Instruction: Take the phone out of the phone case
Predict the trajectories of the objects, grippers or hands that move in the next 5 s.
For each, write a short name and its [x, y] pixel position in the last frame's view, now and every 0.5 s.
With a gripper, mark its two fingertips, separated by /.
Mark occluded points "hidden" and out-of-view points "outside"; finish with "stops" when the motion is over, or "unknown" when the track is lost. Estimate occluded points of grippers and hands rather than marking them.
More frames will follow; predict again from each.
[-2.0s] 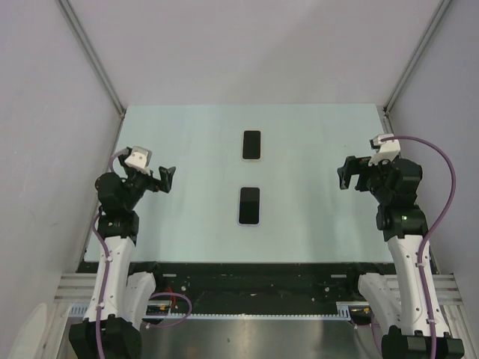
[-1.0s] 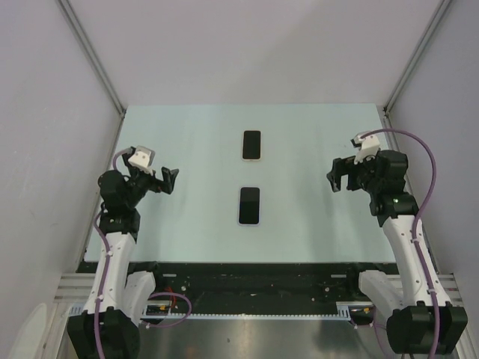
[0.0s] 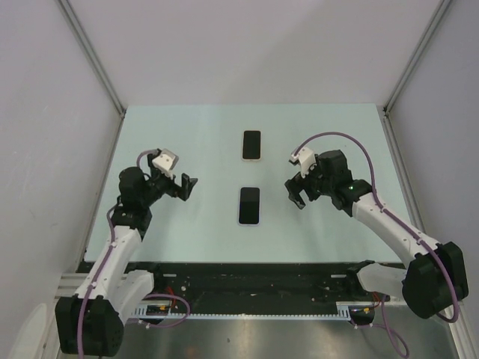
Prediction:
black phone in lilac case: [249, 206] [249, 206] [249, 206] [249, 206] [249, 206] [249, 206] [250, 206] [244, 202] [228, 190] [218, 182] [224, 185]
robot's left gripper: [175, 165]/[196, 178] [200, 164]/[219, 179] [236, 177]/[254, 192] [238, 191]/[258, 202] [238, 199]/[258, 209] [241, 198]/[262, 207] [241, 198]/[261, 208] [241, 197]/[259, 207] [220, 186]/[241, 193] [204, 184]/[227, 188] [210, 193]/[232, 198]
robot's right gripper: [290, 197]/[307, 179] [308, 185]/[329, 171] [312, 182]/[334, 169] [328, 174]/[352, 165] [322, 175]/[346, 165] stops

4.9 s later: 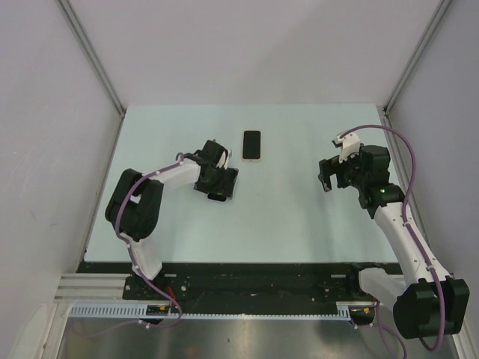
black phone in lilac case: [222, 184] [236, 191] [237, 186] [238, 186] [238, 186] [238, 186] [238, 186] [242, 188] [251, 189] stops
robot's left gripper: [210, 193]/[231, 198] [232, 201]/[252, 209] [241, 183]/[259, 197] [226, 164]/[243, 176] [228, 175]/[243, 186] [227, 163]/[243, 174] [225, 171]/[241, 181] [221, 184]/[237, 195] [233, 199]/[247, 213] [231, 182]/[244, 200] [215, 174]/[229, 190]
robot's right gripper: [319, 176]/[343, 165] [319, 176]/[343, 165] [319, 176]/[343, 165] [319, 176]/[343, 165] [319, 176]/[343, 165] [319, 176]/[343, 165] [319, 176]/[343, 165] [320, 176]/[343, 165] [320, 176]/[344, 164] [315, 182]/[336, 168] [292, 198]/[301, 174]

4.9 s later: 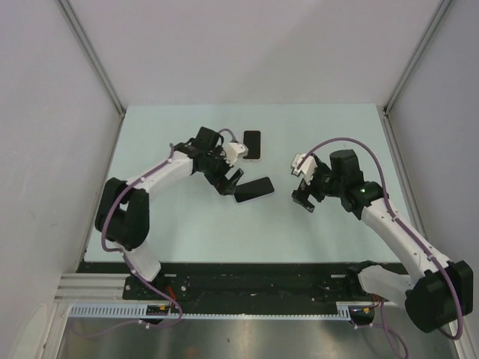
black phone in lilac case: [254, 190] [254, 190] [254, 190] [254, 190] [254, 190] [254, 191] [255, 191] [257, 189] [254, 185] [248, 182] [244, 181]
robot's left gripper: [220, 176]/[233, 192] [192, 171]/[209, 183] [175, 168]/[195, 175] [174, 167]/[194, 175] [174, 167]/[194, 174] [173, 168]/[194, 174] [170, 168]/[191, 173] [182, 174]/[201, 177] [206, 171]/[220, 174] [224, 172]/[237, 175] [234, 177]/[242, 178]
robot's right gripper: [294, 199]/[305, 175] [268, 181]/[265, 158] [264, 202]/[256, 182] [260, 200]/[253, 179] [259, 200]/[251, 180] [256, 199]/[251, 185] [256, 199]/[252, 184] [257, 198]/[258, 181] [253, 191]/[258, 174] [245, 188]/[252, 171] [241, 186]/[249, 169]

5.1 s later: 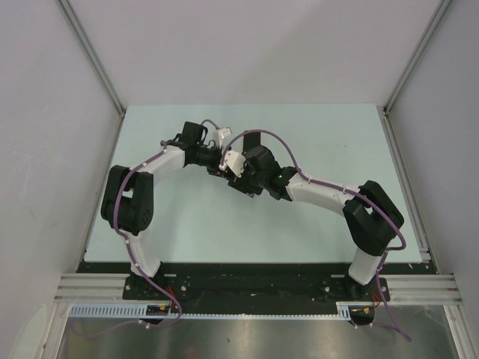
black phone in lilac case: [243, 181] [244, 182] [243, 183] [243, 182] [244, 181] [244, 179] [241, 171] [245, 159] [251, 152] [257, 158] [262, 163]
robot's left gripper: [234, 177]/[242, 179] [238, 180]/[241, 181] [239, 181]/[242, 182] [239, 182]/[243, 183] [241, 183]/[242, 183] [243, 181]/[244, 181] [235, 174]/[237, 174] [238, 161]/[238, 162] [249, 159]/[249, 159] [257, 163]/[258, 163] [260, 167]/[260, 167]
robot's right gripper: [242, 186]/[249, 169] [242, 188]/[249, 171] [241, 191]/[247, 173] [241, 189]/[248, 171] [241, 188]/[248, 170] [245, 186]/[252, 168] [264, 168]/[272, 150] [279, 162]/[289, 146] [291, 139]/[299, 132] [291, 137]/[296, 133] [288, 144]/[291, 141]

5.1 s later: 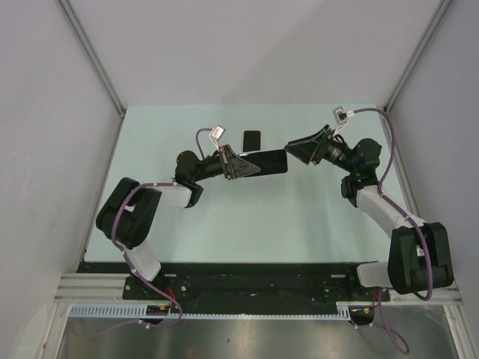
black phone in lilac case: [262, 163] [262, 163] [262, 164] [262, 164] [261, 164] [259, 164] [258, 164] [257, 164] [258, 166] [263, 177] [267, 186]
robot's left gripper: [260, 168]/[260, 168] [260, 168]/[260, 168] [260, 169]/[260, 169] [260, 169]/[260, 169] [259, 169]/[259, 169] [257, 169]/[257, 169] [256, 169]/[256, 169] [256, 169]/[256, 170] [256, 169]/[256, 170] [256, 170]/[256, 171] [262, 188]/[262, 189]
robot's right gripper: [285, 146]/[289, 142] [282, 149]/[285, 146] [281, 148]/[283, 147] [281, 147]/[282, 147] [280, 147]/[280, 147] [278, 146]/[278, 147] [277, 146]/[277, 146] [277, 145]/[276, 146] [277, 145]/[277, 146] [277, 144]/[277, 146] [294, 134]/[294, 136]

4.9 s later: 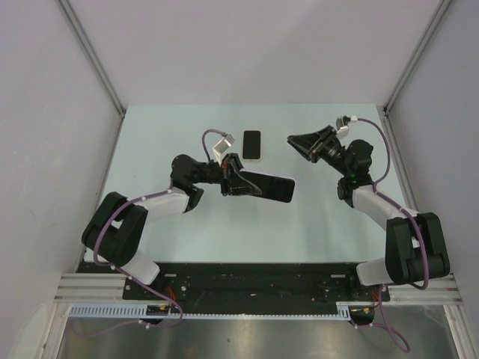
black phone in lilac case: [267, 186] [266, 185] [264, 183] [264, 184] [263, 184] [263, 182] [259, 174] [259, 173] [262, 177] [263, 180] [264, 181]
robot's left gripper: [262, 188]/[262, 190] [261, 187]/[261, 189] [260, 186]/[260, 187] [259, 186]/[259, 187] [259, 186]/[259, 187] [259, 185]/[258, 187] [255, 175]/[255, 176] [255, 176]/[255, 177] [259, 181]/[259, 182] [260, 183]/[260, 184] [261, 184]/[260, 185]
robot's right gripper: [289, 137]/[289, 139] [303, 129]/[304, 131] [304, 129]/[305, 131] [306, 135]/[308, 133] [298, 161]/[301, 153] [294, 188]/[295, 172] [289, 202]/[289, 185] [283, 207]/[282, 189] [281, 203]/[281, 188] [281, 201]/[281, 194] [281, 203]/[281, 196]

